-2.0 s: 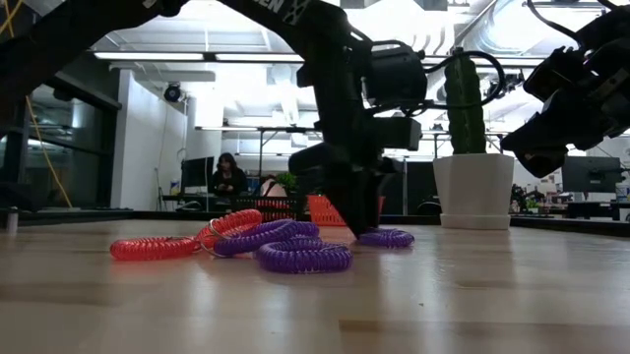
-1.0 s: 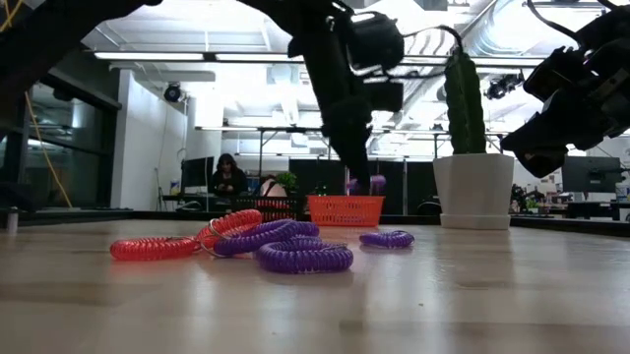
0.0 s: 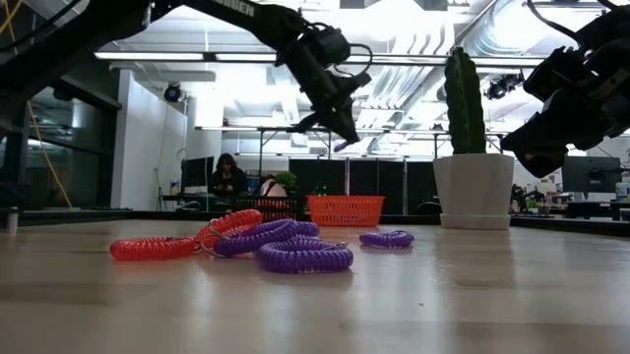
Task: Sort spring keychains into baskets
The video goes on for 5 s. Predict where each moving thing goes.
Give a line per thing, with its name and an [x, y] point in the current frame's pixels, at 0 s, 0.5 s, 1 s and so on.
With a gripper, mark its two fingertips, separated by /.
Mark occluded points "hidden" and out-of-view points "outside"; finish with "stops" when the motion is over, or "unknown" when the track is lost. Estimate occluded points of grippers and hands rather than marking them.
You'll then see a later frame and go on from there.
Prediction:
purple spring keychain: [345, 145] [348, 170] [349, 200] [349, 217] [349, 217] [349, 217] [349, 217] [349, 217] [349, 217] hidden hidden
left gripper: [353, 143]/[358, 141] [352, 166]/[357, 164] [355, 166]/[367, 164] [355, 155]/[366, 150] [355, 130]/[363, 124] [353, 135]/[365, 130] [354, 165]/[379, 158] [364, 206]/[392, 201] [363, 226]/[389, 224] [360, 239]/[383, 238] [361, 241]/[374, 240]

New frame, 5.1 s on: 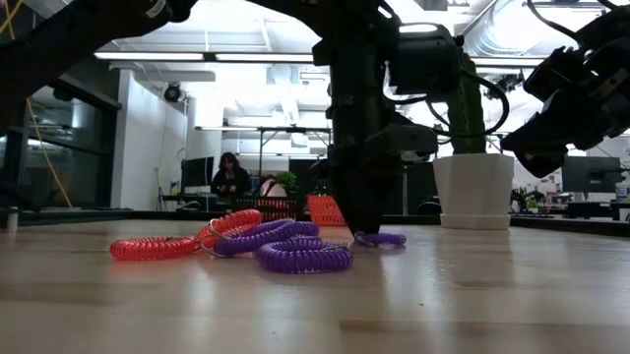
purple spring keychain: [380, 239] [368, 208] [355, 178] [347, 163] [341, 159] [344, 175] [349, 196] [352, 208] stops
left gripper: [361, 241]/[372, 240] [353, 207]/[361, 206] [344, 172]/[351, 171] [336, 158]/[342, 157] [329, 157]/[334, 156] [330, 161]/[337, 158] [334, 165]/[342, 161] [335, 163]/[344, 158] [330, 147]/[338, 143] [318, 133]/[326, 128] [303, 141]/[311, 134]

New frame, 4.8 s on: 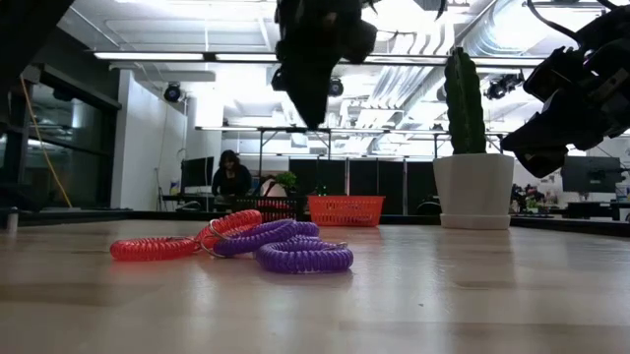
red spring keychain: [229, 229] [229, 229] [229, 229] [231, 229] [233, 230] [236, 230] [234, 223] [232, 216] [260, 154] [282, 116] [276, 127]
left gripper: [312, 130]/[320, 123] [289, 157]/[297, 151] [265, 185]/[275, 179] [247, 207]/[258, 202] [238, 222]/[250, 217] [229, 236]/[242, 233] [232, 230]/[243, 227] [234, 223]/[243, 221] [263, 166]/[271, 164] [280, 126]/[286, 124] [270, 132]/[276, 130]

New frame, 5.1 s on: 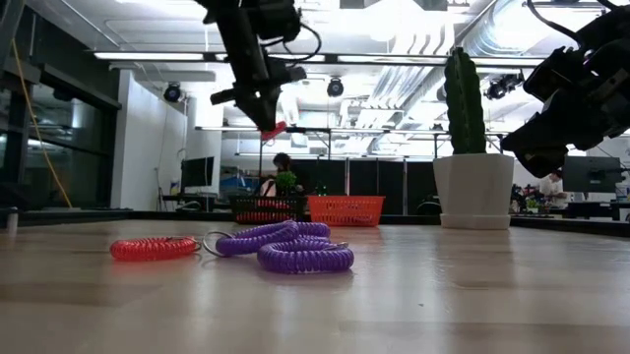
red spring keychain: [274, 131] [266, 162] [266, 186] [272, 198] [272, 206] stops
left gripper: [267, 135]/[273, 133] [259, 164]/[265, 163] [259, 184]/[266, 183] [264, 189]/[274, 184] [270, 176]/[281, 170] [278, 151]/[286, 146] [236, 163]/[246, 158] [177, 192]/[187, 188] [151, 210]/[163, 207] [148, 234]/[158, 230] [148, 248]/[156, 244]

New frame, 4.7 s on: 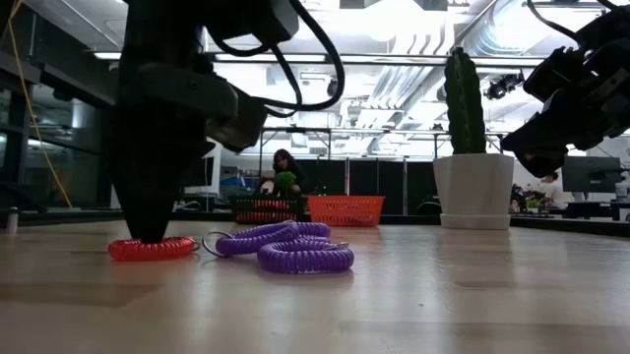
red spring keychain: [153, 248] [151, 248] [148, 247] [169, 236] [227, 183] [261, 155] [261, 160] [263, 172] [264, 188] [262, 200] [262, 201]
left gripper: [148, 248]/[156, 243] [148, 249]/[156, 244] [147, 248]/[154, 245] [167, 237]/[174, 234] [220, 183]/[227, 181] [254, 156]/[259, 154] [254, 161]/[259, 159] [255, 172]/[260, 170] [255, 180]/[263, 178] [254, 176]/[266, 175] [265, 152]/[276, 149]

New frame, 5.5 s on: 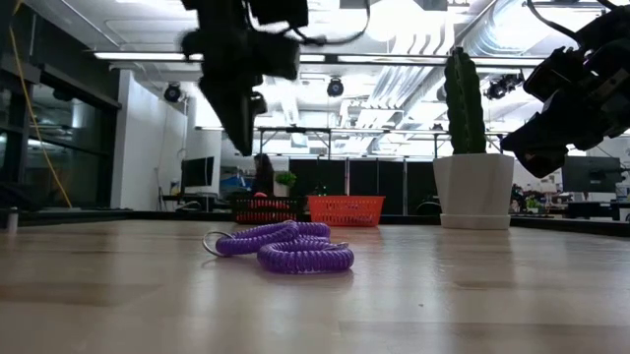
purple spring keychain: [296, 233] [296, 233] [296, 233] [296, 233] [294, 233] [292, 232] [293, 221] [313, 171] [321, 142] [329, 150] [337, 158]
left gripper: [244, 156]/[251, 152] [215, 174]/[247, 174] [237, 208]/[270, 207] [254, 228]/[293, 225] [251, 234]/[286, 232] [253, 237]/[278, 234] [265, 227]/[276, 225] [298, 178]/[306, 175] [320, 143]/[326, 140] [331, 149]/[336, 147] [341, 155]/[347, 153]

